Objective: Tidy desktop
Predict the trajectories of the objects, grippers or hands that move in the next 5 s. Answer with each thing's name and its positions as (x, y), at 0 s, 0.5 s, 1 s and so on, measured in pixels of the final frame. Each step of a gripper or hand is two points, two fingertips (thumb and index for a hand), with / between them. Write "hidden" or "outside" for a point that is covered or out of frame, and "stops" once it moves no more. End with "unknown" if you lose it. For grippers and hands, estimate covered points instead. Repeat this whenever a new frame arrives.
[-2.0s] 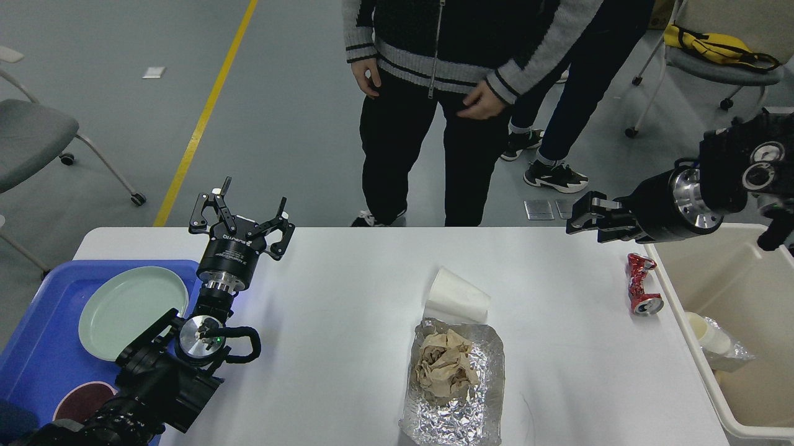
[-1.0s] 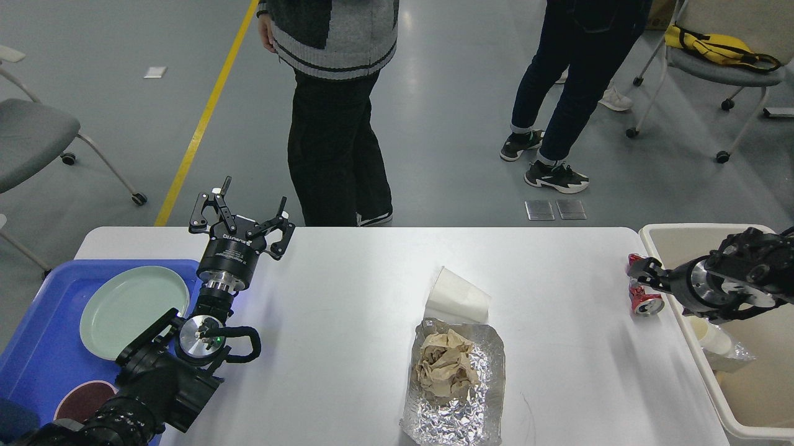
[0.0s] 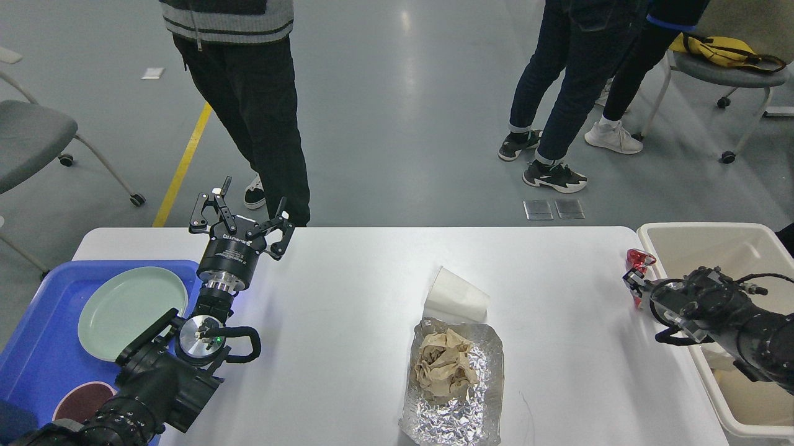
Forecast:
crushed red can: (641, 280) (656, 274) (632, 248) (548, 276) (607, 320) (633, 303) stops
right gripper: (628, 276)/(645, 282) (635, 277)/(655, 285) (634, 248)/(641, 270) (592, 260)/(597, 278) (725, 263)/(731, 277) (769, 277)/(780, 287) (751, 280)/(763, 291) (733, 284)/(746, 296) (607, 249)/(671, 262) (606, 273)/(674, 286) (638, 278)/(691, 300)
hand of person in grey cardigan on the right: outside outside outside (361, 15)/(367, 23) (360, 6)/(363, 12) (349, 8)/(352, 16) (353, 15)/(357, 22) (357, 22)/(362, 28) (357, 22)/(362, 28) (365, 4)/(369, 10) (371, 10)/(374, 16)
hand of person in dark top: outside outside outside outside outside outside outside outside outside (654, 191)/(642, 210) (637, 190)/(625, 202)

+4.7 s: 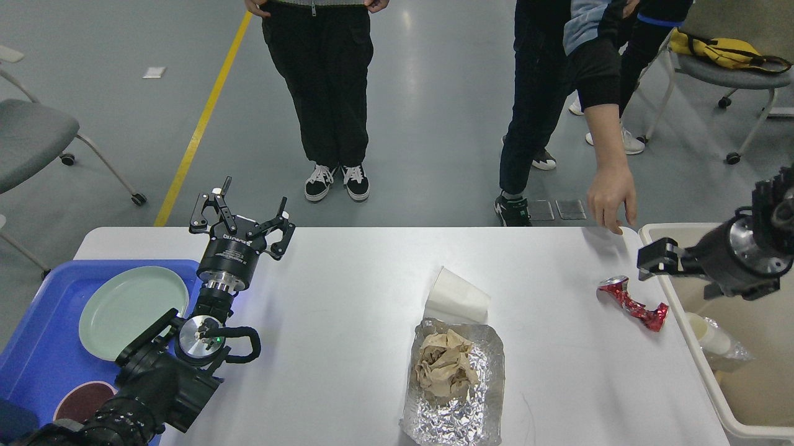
crushed red can: (631, 302) (631, 303) (630, 303) (635, 302) (585, 273) (547, 250) (621, 262) (740, 289) (727, 327) (712, 341) hidden
right gripper: (640, 271)/(705, 294) (637, 281)/(684, 304) (634, 290)/(664, 314) (635, 296)/(653, 318) (600, 269)/(615, 284) (575, 246)/(589, 256) (639, 256)/(654, 269) (733, 286)/(751, 300) (710, 270)/(735, 285) (602, 244)/(644, 266) (532, 277)/(580, 306)
hand of person in grey cardigan on the left: (268, 11)/(263, 16) (265, 21)/(260, 27) (261, 31)/(257, 38) (273, 41)/(270, 49) (307, 58)/(303, 65) (330, 74)/(325, 82) (319, 86)/(313, 93) (311, 89)/(306, 97) stops
hand of person in grey cardigan on the right: (366, 6)/(370, 12) (373, 12)/(377, 18) (380, 18)/(383, 24) (399, 35)/(404, 42) (432, 47)/(436, 54) (451, 53)/(455, 60) (438, 56)/(442, 62) (433, 61)/(438, 68) stops
hand of person in dark top: (633, 221)/(619, 233) (639, 175)/(627, 187) (644, 130)/(636, 140) (628, 103)/(620, 113) outside outside outside outside outside outside outside

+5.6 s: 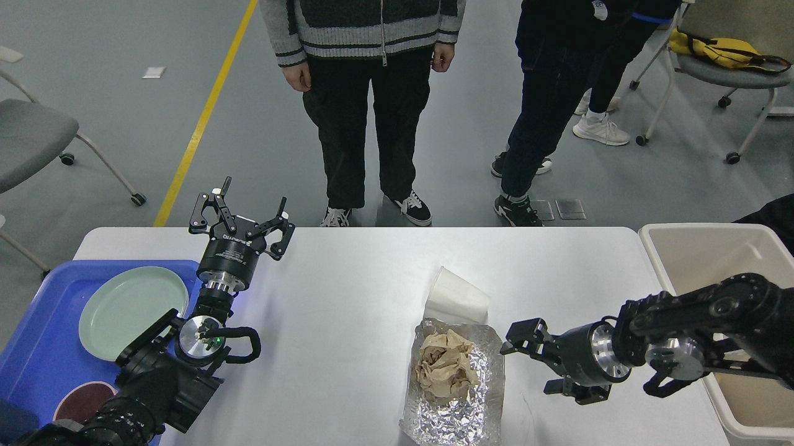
aluminium foil tray: (454, 385) (456, 385) (464, 386) (476, 368) (502, 270) (544, 245) (686, 263) (747, 310) (747, 328) (741, 333) (740, 337)
crumpled brown paper: (445, 364) (447, 365) (457, 367) (473, 349) (488, 242) (524, 233) (677, 262) (717, 325) (723, 342) (735, 337) (744, 336)
white paper cup: (457, 296) (457, 296) (457, 296) (460, 288) hidden (483, 228) (472, 241) (471, 241) (493, 261) (522, 292) (538, 308)
right gripper: (502, 349)/(546, 389) (501, 375)/(529, 402) (505, 387)/(511, 407) (519, 366)/(517, 386) (553, 278)/(563, 285) (597, 245)/(609, 249) (730, 261)/(739, 274) (758, 314)/(771, 359) (700, 306)/(726, 352) (626, 272)/(670, 304) (559, 268)/(618, 278)
hand of person in grey cardigan on the left: (309, 85)/(304, 92) (309, 85)/(304, 92) (309, 85)/(304, 93) (309, 85)/(304, 93) (309, 85)/(304, 92) (325, 88)/(319, 94) (367, 100)/(361, 108) (410, 138)/(406, 149) (419, 147)/(416, 159) (417, 143)/(413, 155) (388, 101)/(384, 110)
hand of person in grey cardigan on the right: (433, 64)/(438, 72) (433, 64)/(438, 72) (433, 64)/(438, 72) (433, 64)/(438, 72) (433, 64)/(438, 72) (444, 60)/(448, 66) (465, 49)/(469, 55) (481, 58)/(482, 64) (491, 67)/(492, 74) (500, 74)/(502, 82) (497, 70)/(502, 77)

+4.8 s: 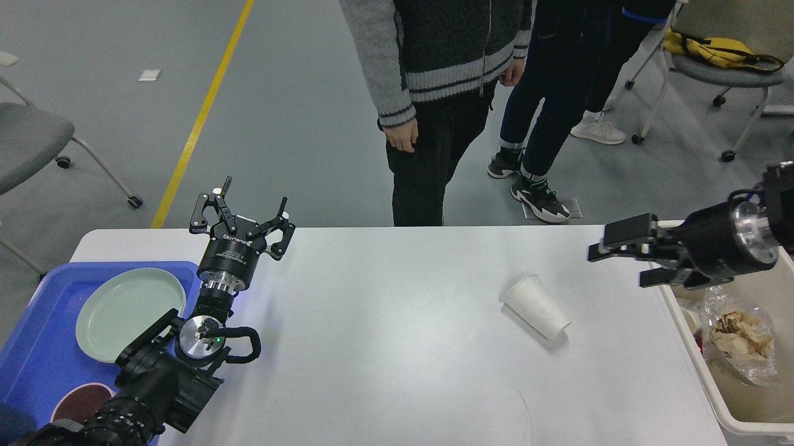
white paper cup: (536, 307) (538, 308) (538, 308) (538, 308) (536, 308) (532, 306) (556, 295) (589, 260) (668, 246) (756, 258) hidden
right gripper: (589, 255)/(641, 280) (542, 277)/(602, 280) (538, 290)/(583, 296) (533, 303)/(565, 311) (522, 313)/(545, 316) (528, 327)/(559, 307) (558, 321)/(579, 306) (591, 285)/(610, 268) (656, 264)/(681, 255) (704, 259)/(729, 257) (656, 231)/(690, 211)
hand of person in grey cardigan on the left: (416, 141)/(412, 152) (364, 73)/(360, 82) (325, 44)/(320, 52) (286, 15)/(281, 23) outside outside outside outside outside outside outside
hand of person in grey cardigan on the right: (504, 78)/(507, 85) (479, 64)/(484, 71) (419, 56)/(425, 63) (359, 48)/(366, 55) (266, 45)/(273, 54) (186, 37)/(195, 45) outside outside outside outside outside

